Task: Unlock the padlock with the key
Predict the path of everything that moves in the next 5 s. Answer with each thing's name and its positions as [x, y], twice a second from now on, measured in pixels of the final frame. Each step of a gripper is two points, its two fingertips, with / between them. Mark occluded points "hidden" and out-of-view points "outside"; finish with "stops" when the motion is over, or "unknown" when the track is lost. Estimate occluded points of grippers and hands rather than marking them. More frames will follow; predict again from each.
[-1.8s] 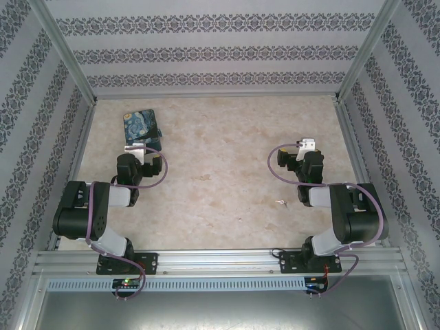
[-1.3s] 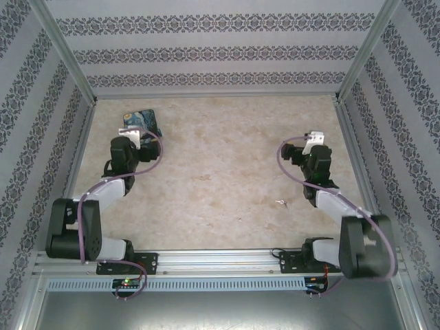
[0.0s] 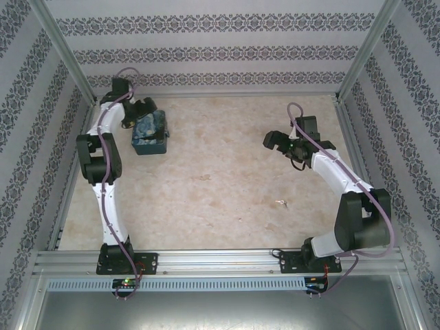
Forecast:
blue Starry Night tin box: [149, 133] [208, 151] [232, 164] [225, 164] [218, 162] [217, 161] [218, 162] [219, 162] [221, 162] [223, 163] [226, 163]
small blue padlock: [168, 135] [223, 160] [247, 177] [239, 178] [225, 178] [219, 179] [219, 179] [218, 180] [219, 180] [222, 181] [225, 181]
robot's left gripper: [135, 121]/[153, 110] [206, 140]/[225, 135] [191, 125]/[212, 118] [181, 139]/[202, 133] [165, 139]/[186, 131] [175, 153]/[194, 144] [190, 158]/[209, 149] [196, 152]/[214, 143] [199, 156]/[217, 148] [200, 164]/[218, 154] [196, 165]/[215, 156]
robot's right gripper: [268, 141]/[288, 151] [265, 143]/[281, 156] [250, 149]/[266, 160] [212, 173]/[232, 178] [223, 152]/[243, 158] [232, 144]/[249, 154] [226, 153]/[242, 163] [223, 159]/[239, 168] [242, 148]/[258, 159] [255, 153]/[273, 166] [267, 170]/[286, 183]

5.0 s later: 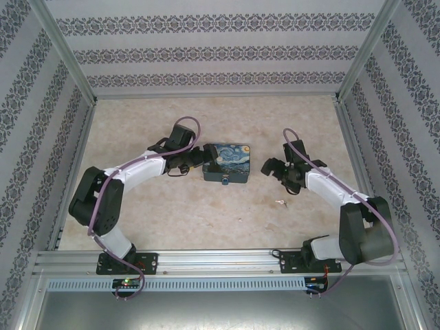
small silver keys on a ring: [282, 203] hidden hidden [272, 210] [272, 210] [272, 210] [271, 209] [270, 205] [269, 201] hidden [228, 156]
robot's left gripper: [196, 165]/[215, 156] [192, 161]/[212, 153] [192, 161]/[212, 153] [192, 161]/[212, 153] [197, 159]/[216, 151] [200, 162]/[218, 153] [200, 164]/[217, 154] [201, 164]/[217, 153] [199, 166]/[216, 155] [202, 159]/[218, 149] [212, 151]/[222, 138]
robot's right gripper: [267, 171]/[286, 183] [267, 187]/[286, 198] [250, 198]/[271, 206] [257, 198]/[277, 209] [270, 202]/[280, 215] [269, 200]/[277, 211] [271, 205]/[278, 214] [274, 209]/[278, 213] [271, 202]/[272, 202] [243, 160]/[243, 160] [231, 152]/[231, 152]

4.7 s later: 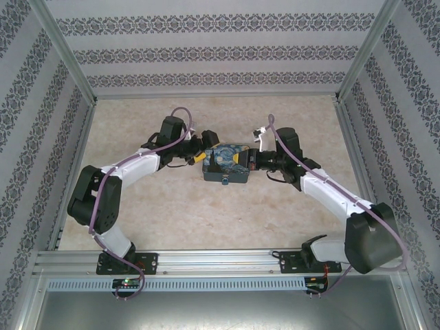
small silver keys on a ring: [232, 159] [226, 153] [225, 152] [226, 151] [227, 150] [231, 147] [234, 143] stops
robot's left gripper: [206, 155]/[220, 143] [213, 150]/[222, 137] [218, 143]/[223, 134] [227, 145]/[232, 138] [233, 145]/[235, 142] [235, 143]/[235, 143] [235, 139]/[235, 138] [233, 136]/[233, 136] stops
robot's right gripper: [235, 158]/[235, 158] [229, 152]/[229, 152] [228, 151]/[228, 151] [227, 151]/[227, 151] [227, 151]/[227, 151] [232, 149]/[235, 151] [246, 141]/[252, 146] [233, 148]/[240, 150] [228, 145]/[234, 146] [227, 144]/[232, 145] [228, 142]/[228, 142]

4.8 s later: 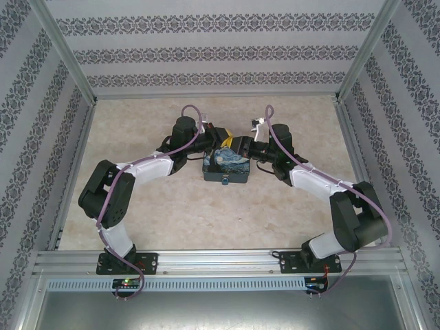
small silver keys on a ring: [232, 141] [236, 145] [237, 151] [234, 158] [234, 156] hidden hidden [239, 151] [236, 140] [234, 129] [233, 126]
robot's left gripper: [232, 135]/[232, 135] [229, 139]/[233, 130] [227, 134]/[235, 122] [230, 143]/[235, 135] [230, 148]/[235, 140] [234, 153]/[237, 148] [236, 154]/[237, 153] [238, 149]/[238, 149] [240, 130]/[240, 129] [234, 118]/[234, 117] [233, 117]/[233, 117]
robot's right gripper: [228, 143]/[230, 143] [231, 142]/[232, 142] [241, 146]/[241, 146] [237, 158]/[237, 158] [235, 156]/[235, 156] [233, 157]/[233, 157] [234, 157]/[234, 157] [240, 150]/[253, 147] [253, 137]/[260, 148] [246, 135]/[246, 150] [243, 127]/[241, 141]

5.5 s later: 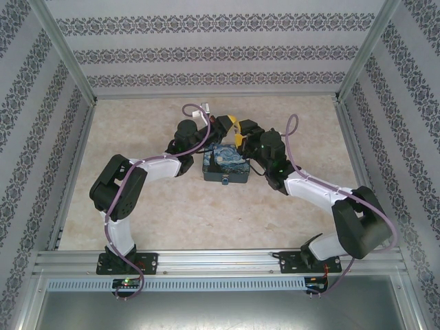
small silver keys on a ring: [235, 128] [236, 128] [235, 130] [234, 132] [231, 134] [228, 136] [228, 136] [228, 136] [229, 136] stops
robot's left gripper: [235, 119]/[235, 119] [236, 121]/[236, 121] [235, 122]/[236, 120] [223, 128]/[230, 116] [224, 139]/[228, 132] [224, 139]/[226, 136] [224, 138]/[225, 136] [225, 136]/[225, 135] [225, 132]/[226, 132] [228, 127]/[228, 126] [230, 125]/[230, 125]
robot's right gripper: [239, 123]/[236, 134] [238, 124]/[237, 129] [238, 126]/[238, 126] [241, 132]/[241, 132] [232, 136]/[232, 136] [231, 137]/[231, 137] [231, 137]/[231, 137] [230, 137]/[231, 138] [255, 131]/[259, 141] [244, 129]/[248, 133] [231, 131]/[233, 134]

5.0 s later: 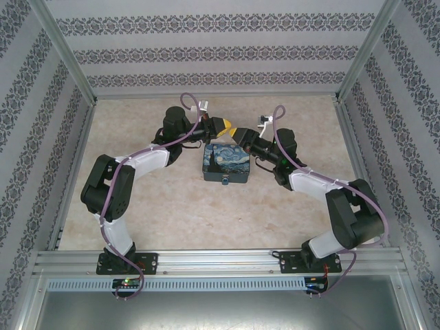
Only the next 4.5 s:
robot's left gripper: [230, 125]/[230, 125] [230, 126]/[230, 126] [230, 125]/[230, 125] [229, 125]/[230, 125] [229, 127]/[229, 127] [229, 127]/[229, 126] [228, 126]/[228, 126] [228, 126]/[228, 126] [221, 136]/[225, 129] [204, 152]/[214, 144]

